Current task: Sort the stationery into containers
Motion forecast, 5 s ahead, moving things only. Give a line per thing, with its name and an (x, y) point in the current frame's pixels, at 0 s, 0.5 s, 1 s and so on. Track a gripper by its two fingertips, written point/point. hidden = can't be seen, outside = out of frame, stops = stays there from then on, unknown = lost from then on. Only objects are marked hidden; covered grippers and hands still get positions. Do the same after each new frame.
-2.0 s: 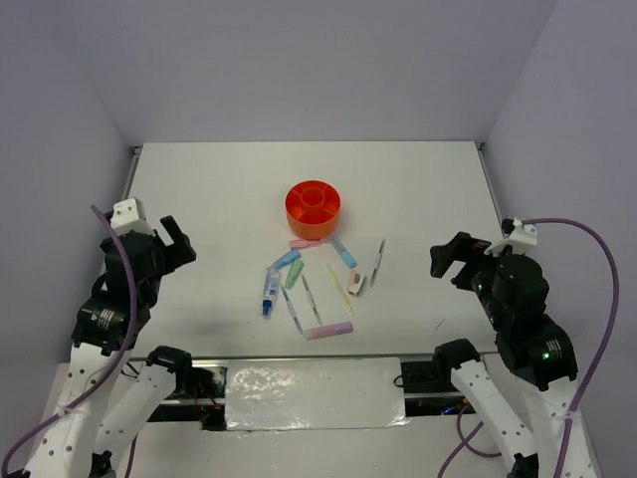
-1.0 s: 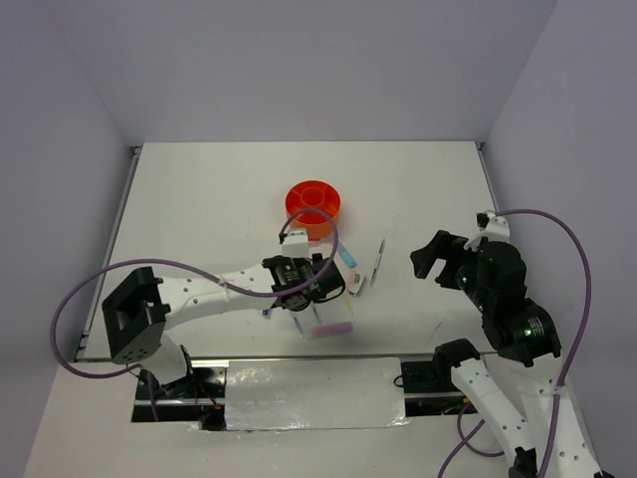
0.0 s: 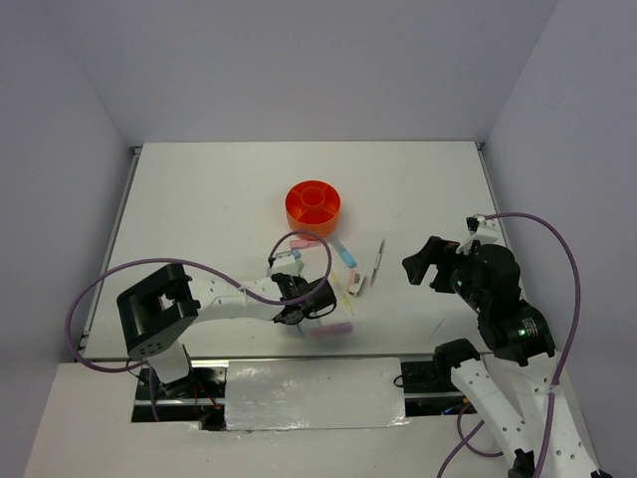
blue pen: (292, 310) (292, 312) (293, 315) hidden (313, 287) (313, 276) (316, 224) (322, 171) (320, 179) (320, 193) (320, 193)
green pen: (312, 300) (314, 299) (321, 297) stops
robot's left gripper: (281, 311)/(295, 308) (288, 310)/(291, 309) (289, 316)/(292, 316) (306, 300)/(309, 300) (315, 291)/(318, 292) (306, 287)/(313, 288) (257, 285)/(294, 286) (242, 290)/(278, 295) (246, 292)/(282, 298) (287, 277)/(321, 281) (315, 290)/(332, 289)
robot's right gripper: (405, 260)/(436, 264) (404, 260)/(436, 264) (393, 259)/(423, 261) (346, 260)/(367, 259) (309, 274)/(328, 272) (305, 268)/(306, 267) (320, 180)/(323, 180) (322, 152)/(324, 152) (309, 164)/(319, 162) (341, 146)/(374, 149) (385, 209)/(418, 215)

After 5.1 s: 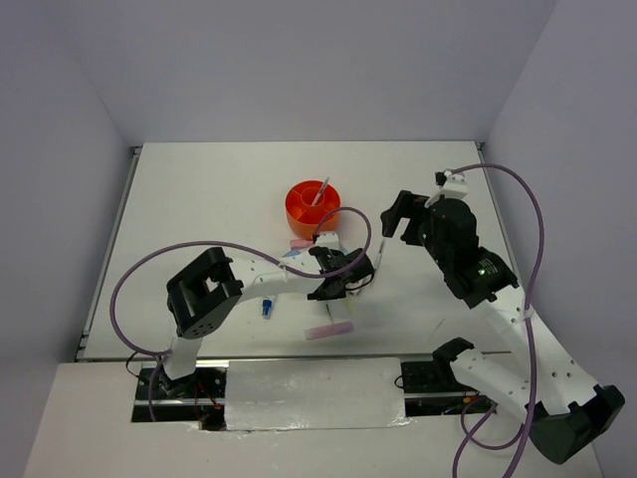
green pen: (324, 297) (324, 297) (323, 292) (322, 282) (322, 278) (319, 240) (317, 186) (317, 176) (319, 189) stops
robot's left gripper: (315, 293)/(331, 291) (322, 296)/(327, 296) (319, 294)/(322, 294) (316, 279)/(319, 279) (322, 279)/(324, 279) (296, 269)/(328, 273) (237, 271)/(272, 270) (227, 279)/(263, 280) (245, 281)/(280, 283) (295, 281)/(329, 276) (321, 289)/(350, 279)
robot's right gripper: (384, 214)/(417, 219) (379, 222)/(411, 226) (365, 232)/(392, 235) (330, 247)/(354, 248) (322, 252)/(324, 253) (323, 226)/(325, 226) (321, 143)/(323, 143) (316, 146)/(318, 146) (309, 173)/(329, 169) (380, 144)/(415, 150) (403, 209)/(437, 215)

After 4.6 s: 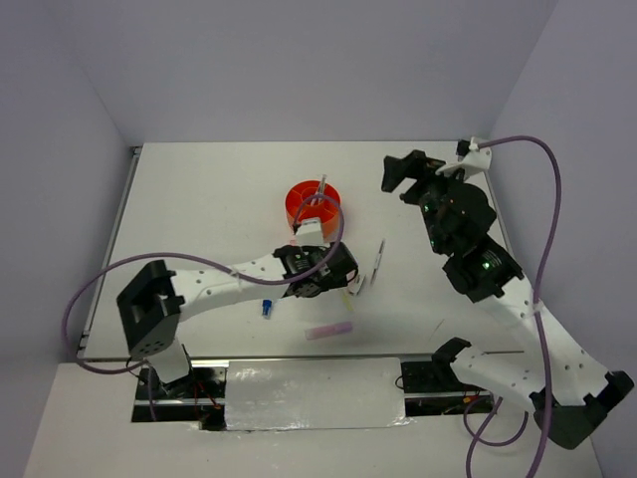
yellow pen: (340, 290) (340, 290) (337, 291) (331, 292) (329, 293) (331, 290) (336, 285) (339, 282) (329, 231) (321, 190) (317, 183)
robot's left gripper: (301, 282)/(335, 276) (319, 291)/(347, 280) (315, 296)/(340, 284) (320, 296)/(334, 289) (323, 295)/(325, 294) (327, 291)/(329, 291) (338, 280)/(340, 280) (336, 282)/(338, 282) (293, 274)/(324, 272) (242, 286)/(273, 290) (244, 292)/(275, 299)
robot's right gripper: (388, 157)/(422, 165) (403, 210)/(436, 216) (393, 219)/(426, 222) (399, 221)/(429, 224) (376, 225)/(406, 226) (351, 238)/(378, 240) (336, 250)/(358, 253) (332, 260)/(333, 260) (329, 215)/(331, 215) (310, 142)/(312, 141) (305, 159)/(316, 156)

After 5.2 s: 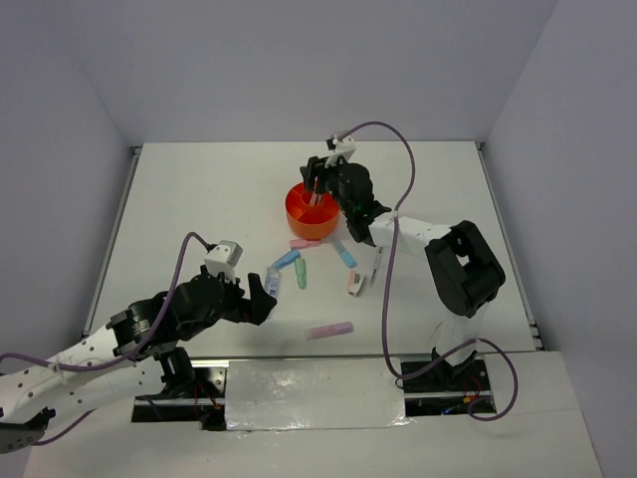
grey pen: (377, 263) (377, 263) (377, 263) (377, 263) (379, 263) (386, 262) (392, 262) (384, 239) (365, 201) (326, 174) (313, 173)
robot's left gripper: (244, 292)/(275, 300) (287, 276)/(319, 285) (376, 254)/(399, 265) (368, 269)/(382, 276) (375, 271)/(377, 272) (377, 271)/(380, 272) (391, 264)/(393, 266) (393, 264)/(395, 265) (332, 246)/(365, 254) (222, 257)/(260, 255) (206, 271)/(243, 271)
robot's right gripper: (302, 167)/(321, 162) (372, 142)/(405, 149) (435, 206)/(471, 219) (428, 217)/(463, 228) (424, 217)/(457, 230) (432, 202)/(461, 221) (404, 223)/(426, 235) (403, 234)/(404, 234) (375, 195)/(377, 195) (310, 149)/(312, 148) (305, 153)/(307, 152)

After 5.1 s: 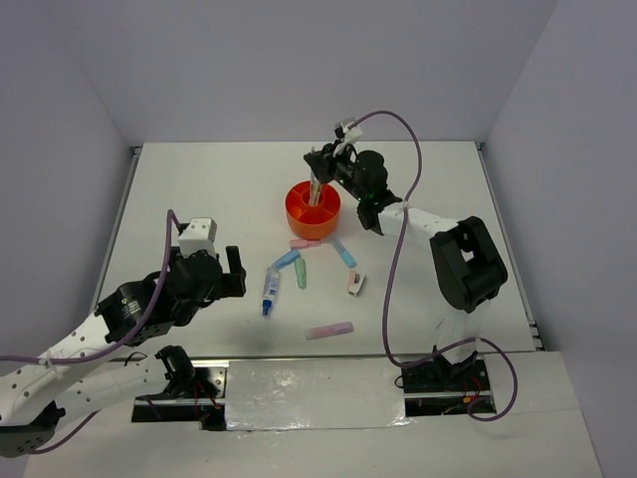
grey pen: (313, 174) (313, 190) stops
pink and white mini stapler: (355, 284) (355, 284) (355, 284) (355, 284) (355, 284) hidden (327, 280) (308, 284) (303, 280) (295, 238) (289, 208)
robot's left gripper: (206, 271)/(244, 271) (208, 271)/(246, 272) (210, 273)/(248, 274) (212, 274)/(250, 276) (213, 274)/(250, 276) (216, 274)/(253, 277) (265, 268)/(295, 268) (282, 273)/(309, 269) (296, 273)/(306, 271) (288, 244)/(298, 242) (275, 183)/(285, 181)
robot's right gripper: (305, 156)/(307, 155) (307, 172)/(330, 162) (347, 218)/(374, 217) (346, 268)/(374, 271) (342, 282)/(366, 284) (352, 284)/(362, 285) (319, 285)/(330, 280) (301, 291)/(311, 283) (298, 289)/(308, 280) (313, 279)/(342, 259) (351, 270)/(380, 256)

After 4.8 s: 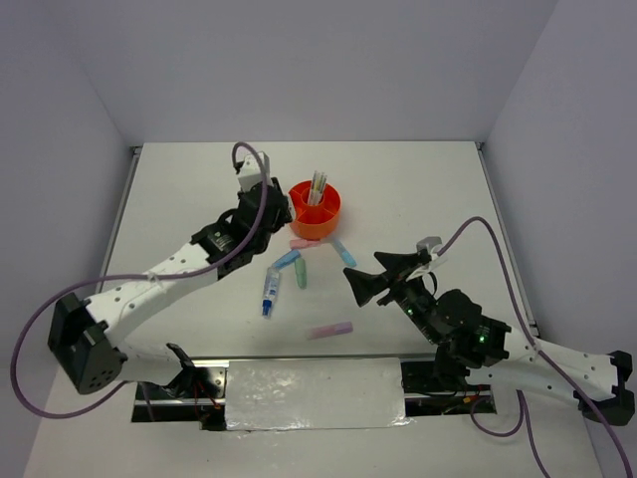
pink-purple highlighter: (328, 331) (328, 331) (328, 331) (328, 331) (328, 331) (328, 331) (328, 331) hidden hidden (317, 323) (318, 319)
robot's left gripper: (275, 201)/(285, 199) (281, 179)/(291, 176) (283, 184)/(292, 180) (282, 194)/(291, 190) (267, 195)/(298, 184) (275, 246)/(305, 252) (303, 320)/(325, 345) (320, 319)/(337, 342) (326, 331)/(333, 339) (313, 326)/(320, 332) (318, 312)/(326, 318)
robot's right gripper: (344, 268)/(373, 253) (351, 271)/(381, 258) (349, 271)/(379, 257) (345, 274)/(375, 258) (339, 274)/(370, 259) (346, 275)/(379, 273) (356, 275)/(388, 273) (359, 276)/(391, 273) (360, 277)/(391, 273) (370, 272)/(400, 277) (337, 278)/(359, 281)

